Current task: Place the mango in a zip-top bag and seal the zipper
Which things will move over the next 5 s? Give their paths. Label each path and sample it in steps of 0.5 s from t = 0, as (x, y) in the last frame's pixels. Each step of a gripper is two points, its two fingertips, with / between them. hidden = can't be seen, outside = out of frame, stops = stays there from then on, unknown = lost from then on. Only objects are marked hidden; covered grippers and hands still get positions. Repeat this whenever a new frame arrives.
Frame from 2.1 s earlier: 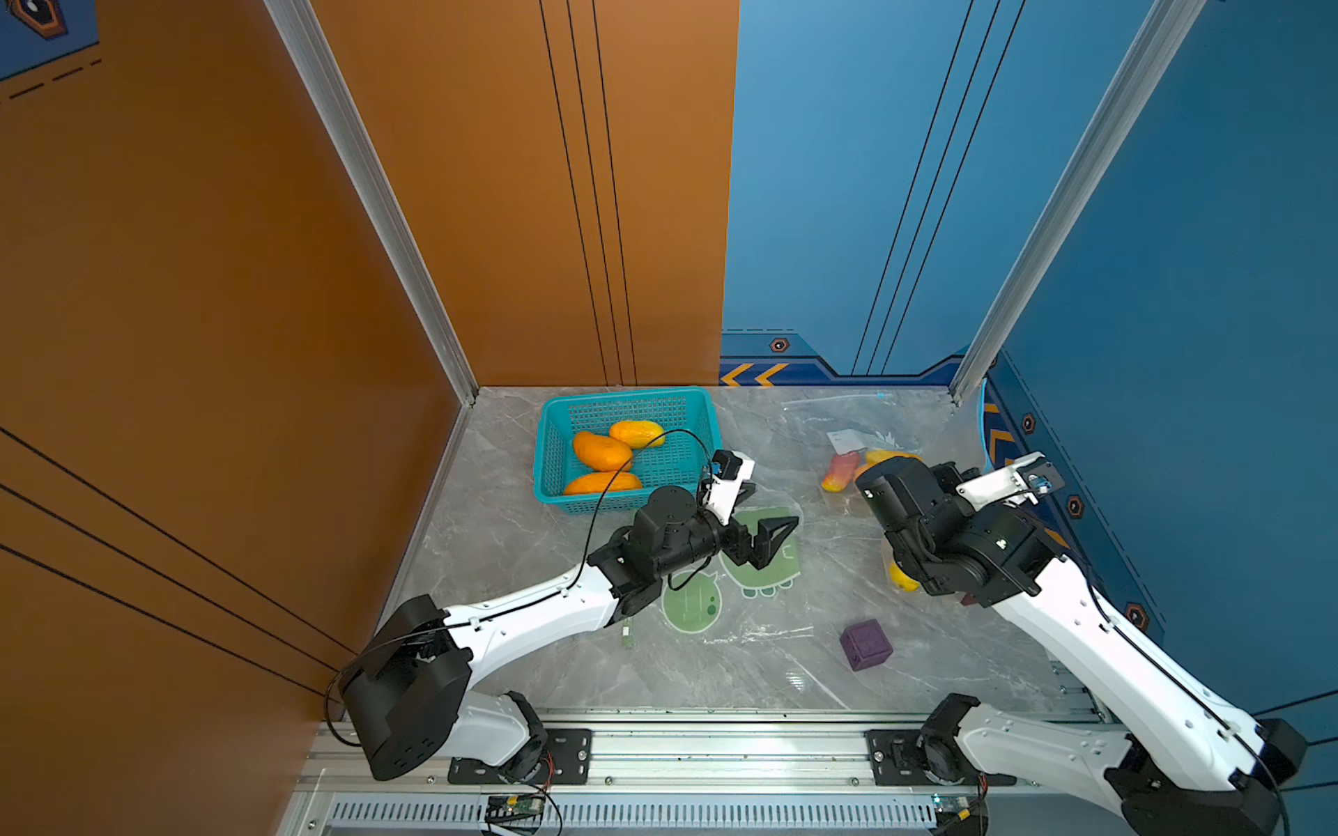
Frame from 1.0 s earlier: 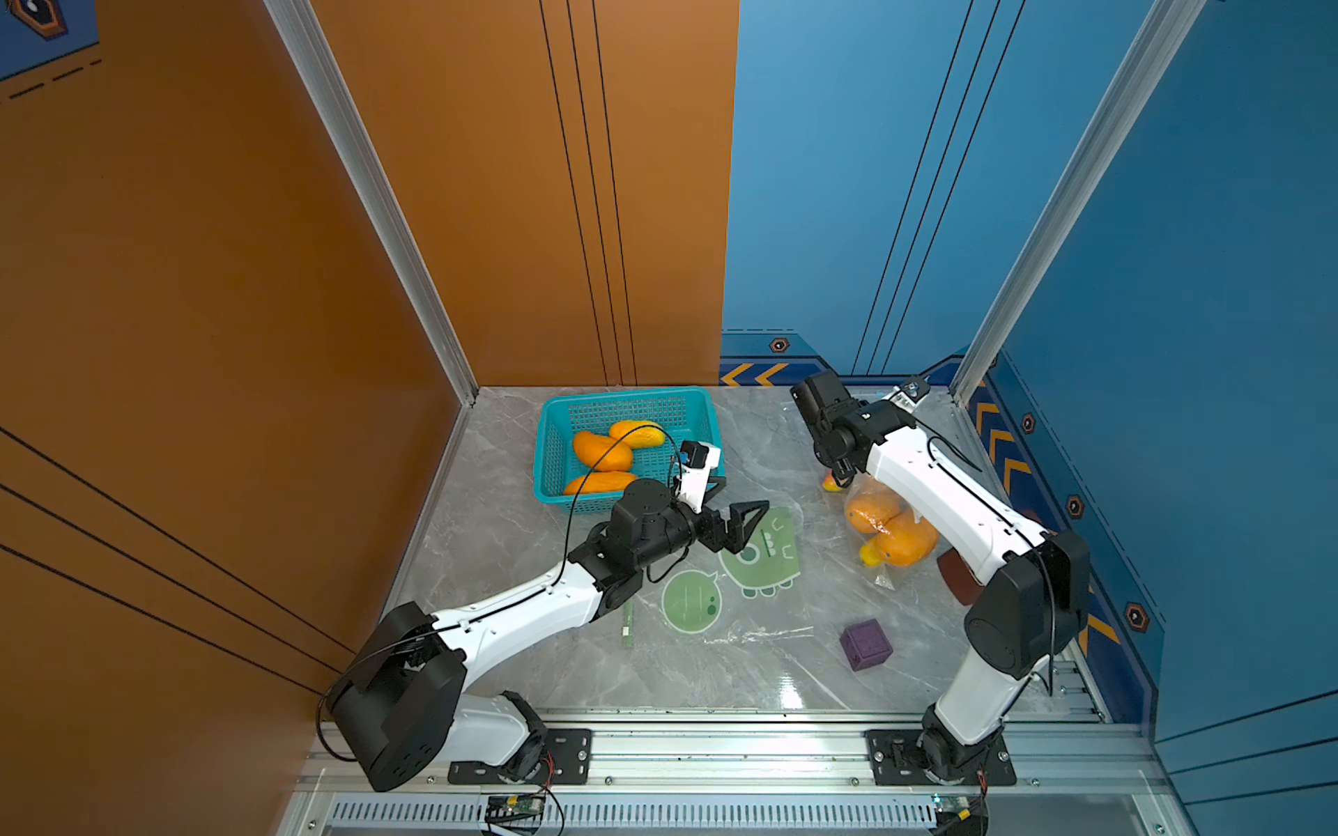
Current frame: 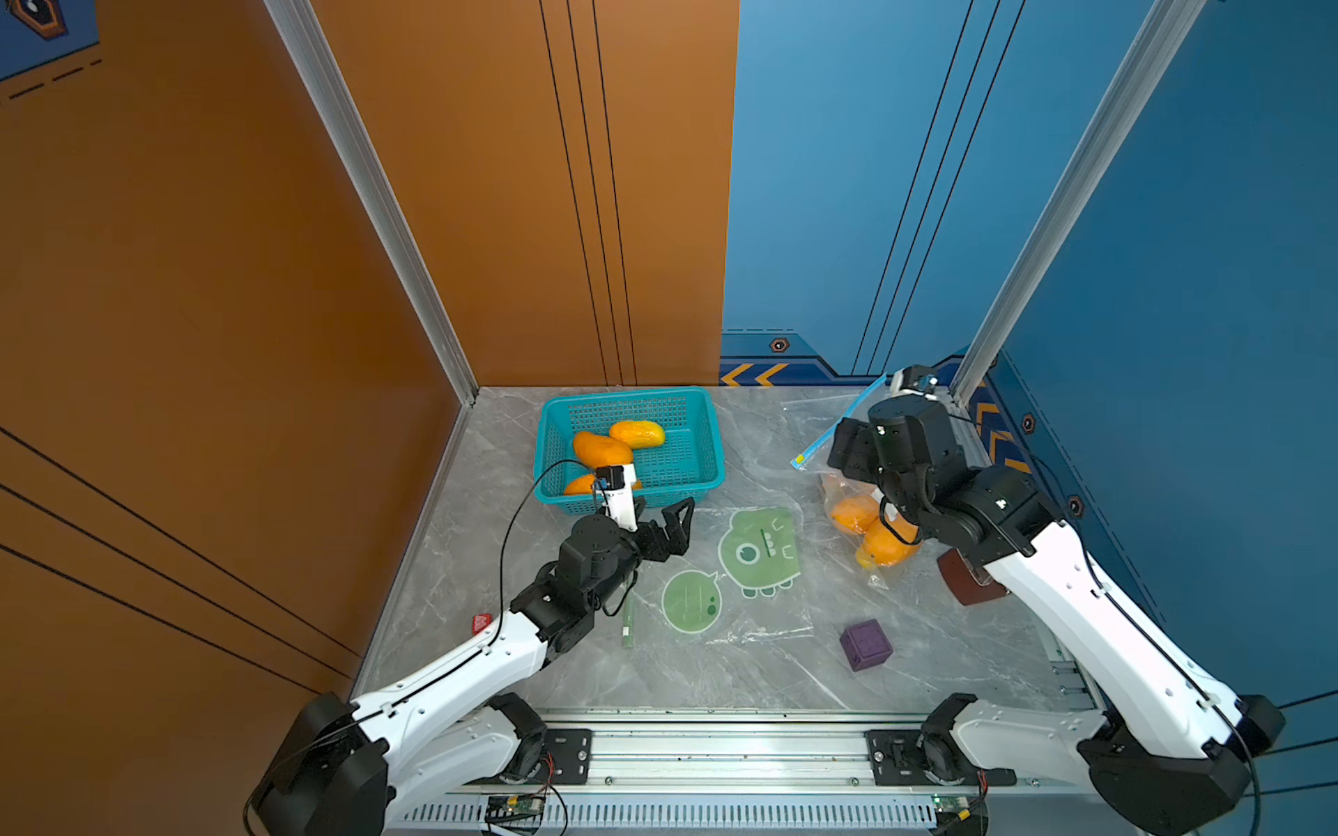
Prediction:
robot's left gripper: (646, 499)/(692, 501) (555, 574)/(597, 543) (515, 596)/(548, 552) (512, 604)/(543, 559) (512, 605)/(542, 559) (519, 605)/(551, 562) (528, 602)/(562, 561) (528, 603)/(562, 562) (527, 603)/(561, 562) (552, 589)/(590, 554) (630, 547)/(659, 524)
robot's right gripper: (839, 428)/(895, 441) (692, 537)/(739, 522) (622, 546)/(662, 532) (623, 561)/(650, 549) (633, 559)/(634, 558) (644, 549)/(645, 548) (625, 558)/(658, 545) (629, 568)/(654, 560) (654, 562)/(655, 562) (664, 567)/(665, 567) (672, 546)/(673, 545)

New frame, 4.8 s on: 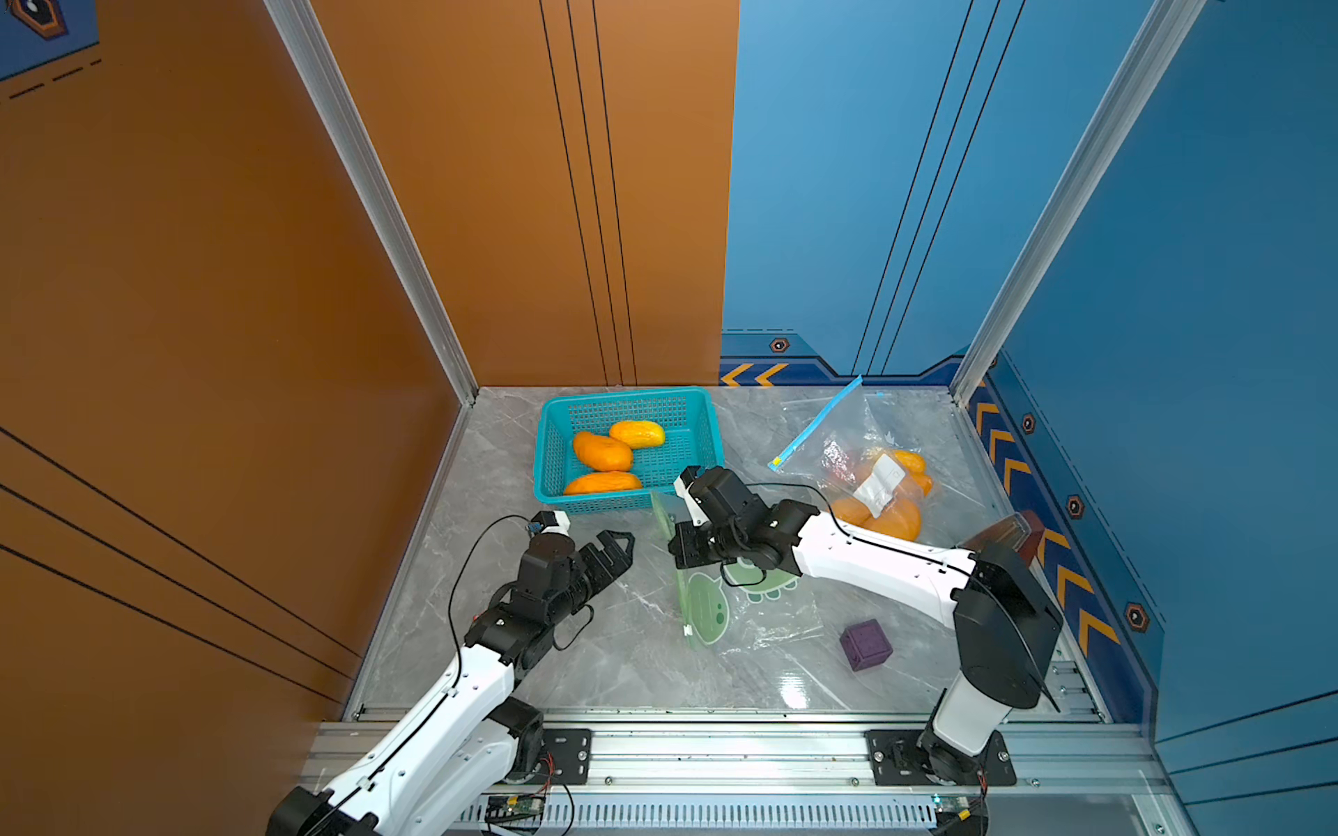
green-printed zip-top bag: (740, 575) (739, 572) (738, 571) (740, 569) (740, 564) (740, 561) (745, 539) (756, 518) (758, 506) (754, 494) (753, 491)
robot's left gripper: (598, 566)/(632, 538) (647, 528)/(665, 513) (658, 531)/(673, 518) (674, 518)/(674, 517) (677, 513)/(678, 512) (688, 503)/(688, 502) (680, 496)/(680, 496) (684, 486)/(685, 486) (655, 464)/(687, 459) (589, 444)/(630, 429) (574, 450)/(609, 424)
robot's right gripper: (670, 548)/(671, 548) (673, 543)/(674, 543) (674, 542)/(675, 541) (679, 537)/(680, 537) (714, 529)/(715, 529) (700, 526)/(717, 521) (738, 524)/(748, 521) (790, 482)/(791, 482) (765, 483)/(766, 483) (753, 476)/(754, 476) (751, 479)/(752, 478)

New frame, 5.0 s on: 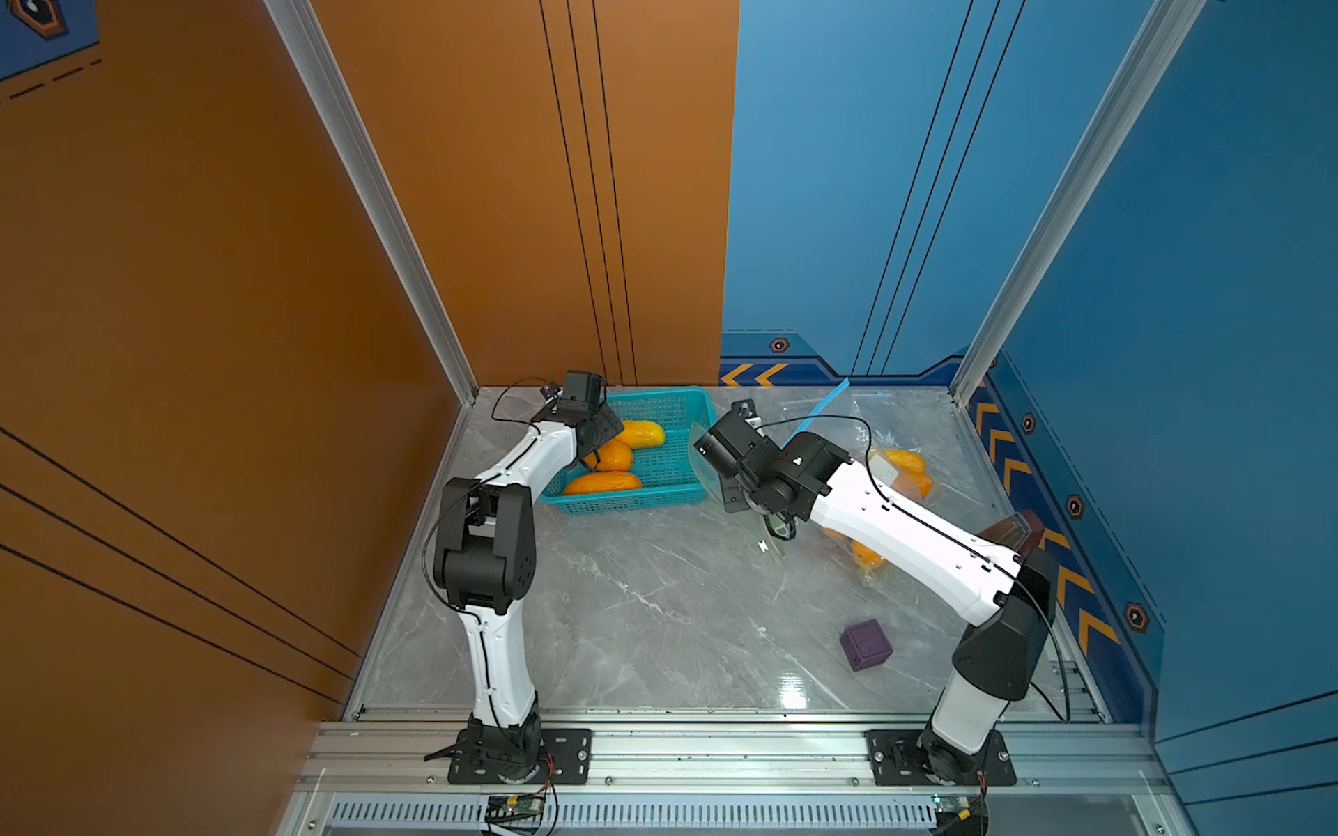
plump orange mango: (602, 451) (602, 451) (606, 454) (614, 435) (638, 393) (700, 393) (716, 409) (728, 422) (734, 431) (753, 506) (776, 504)
robot's left gripper: (574, 450)/(609, 424) (580, 461)/(610, 432) (592, 465)/(615, 440) (590, 430)/(617, 406) (616, 402)/(651, 384) (685, 392)/(721, 389) (703, 406)/(738, 406) (714, 422)/(750, 427) (719, 428)/(757, 436) (711, 427)/(760, 436) (661, 410)/(709, 409)
robot's right gripper: (751, 479)/(752, 478) (750, 479)/(751, 479) (750, 480)/(751, 480) (752, 482)/(754, 482) (760, 483)/(761, 482) (755, 476)/(756, 476) (758, 470)/(759, 470) (756, 464)/(757, 464) (760, 455)/(760, 456) stops

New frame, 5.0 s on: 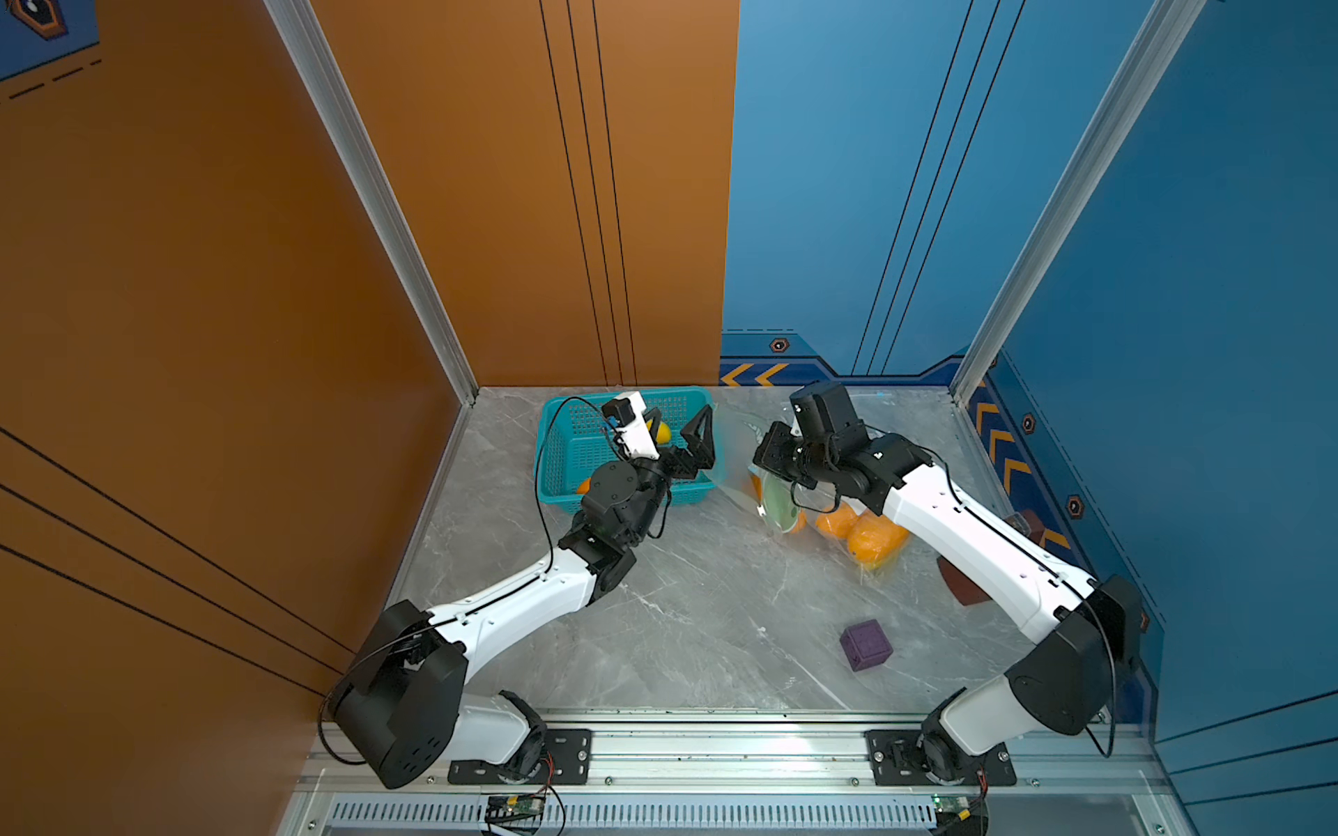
yellow mango: (642, 435) (642, 435) (643, 435) (647, 435) (650, 435) (656, 435) (659, 438) (660, 439) (652, 441) (638, 457) (632, 462)
robot's left gripper: (661, 410)/(709, 409) (601, 411)/(645, 391) (603, 434)/(640, 413) (617, 435)/(651, 414) (623, 442)/(658, 422) (630, 434)/(655, 419) (635, 432)/(655, 419) (635, 428)/(653, 417) (642, 416)/(649, 412) (632, 449)/(667, 428) (606, 444)/(646, 426)

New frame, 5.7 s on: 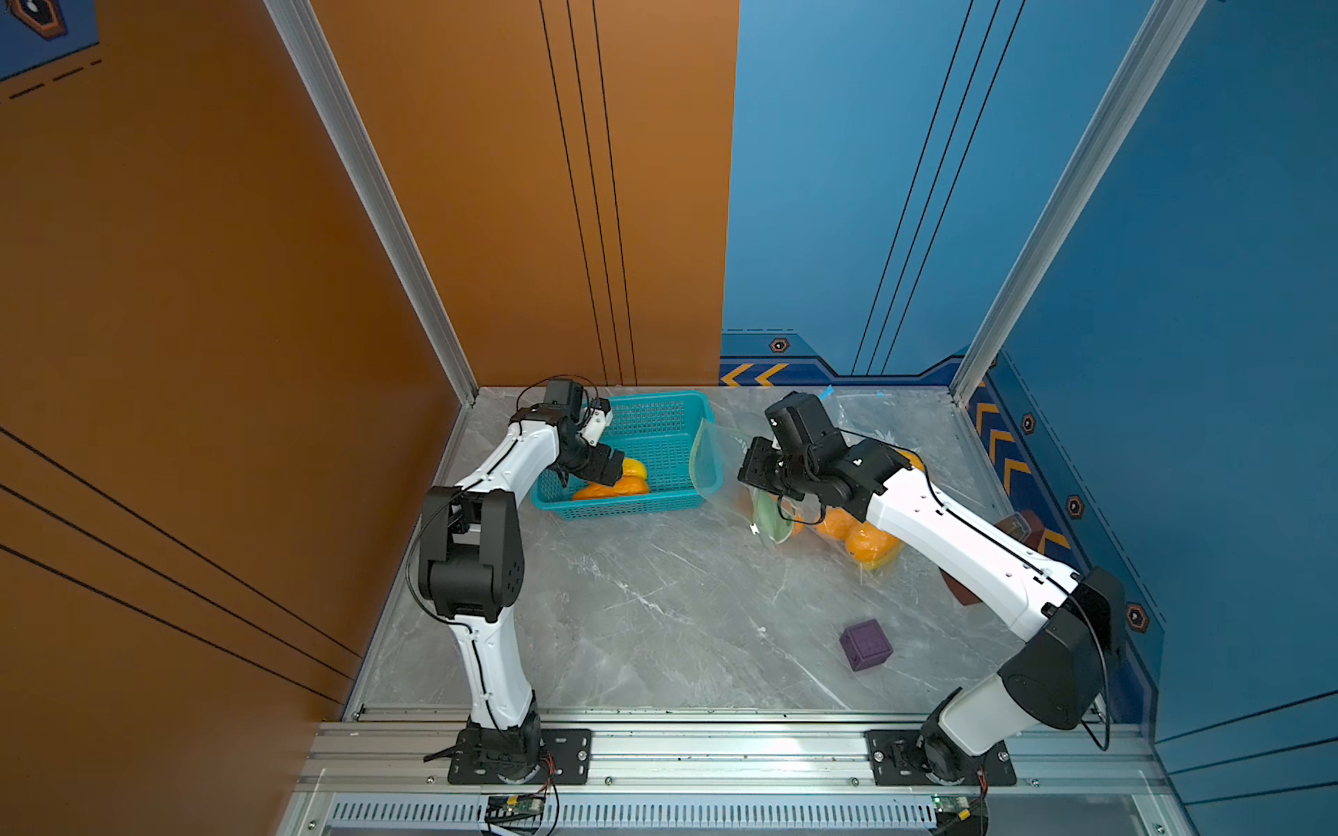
yellow mango: (623, 470) (620, 470) (619, 469) (614, 466) (614, 462) (622, 452) (647, 437) (688, 423) (720, 425) (754, 491) (771, 520)
robot's left gripper: (580, 464)/(621, 475) (592, 460)/(629, 474) (584, 467)/(621, 479) (592, 467)/(624, 477) (606, 463)/(625, 468) (619, 441)/(641, 446) (615, 446)/(639, 444) (677, 416)/(698, 412) (716, 423)/(737, 421) (723, 444)/(756, 441) (700, 440)/(732, 435)

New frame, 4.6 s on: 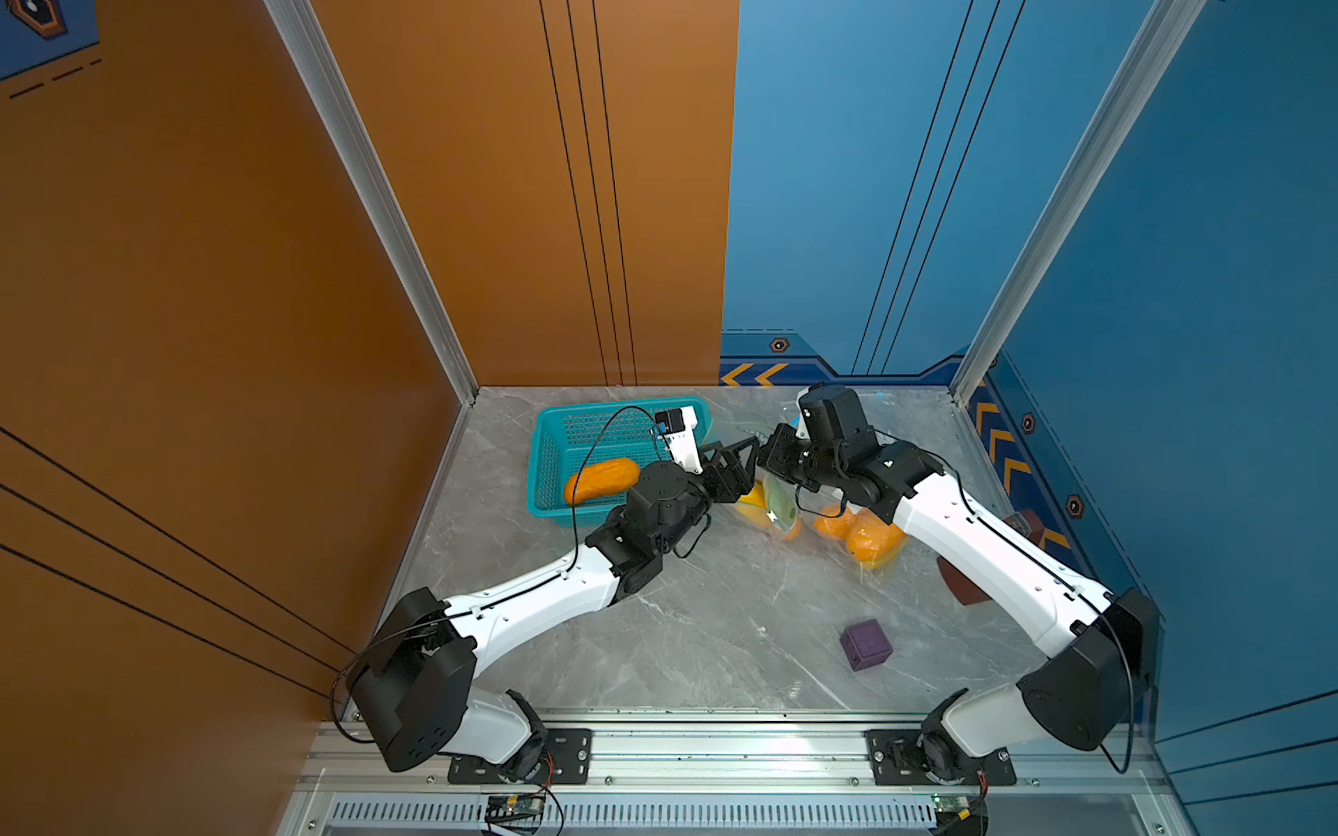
long orange mango: (602, 481) (602, 481) (602, 481) (602, 481) (600, 482) (602, 475) (609, 467) (617, 457) (627, 449) (642, 449) (687, 433)
robot's left gripper: (723, 445)/(757, 441) (674, 438)/(707, 431) (595, 453)/(634, 449) (590, 457)/(635, 469) (590, 468)/(629, 489) (589, 462)/(626, 484) (601, 462)/(617, 470) (608, 446)/(630, 453) (613, 447)/(638, 452) (626, 454)/(651, 455) (681, 429)/(706, 434)

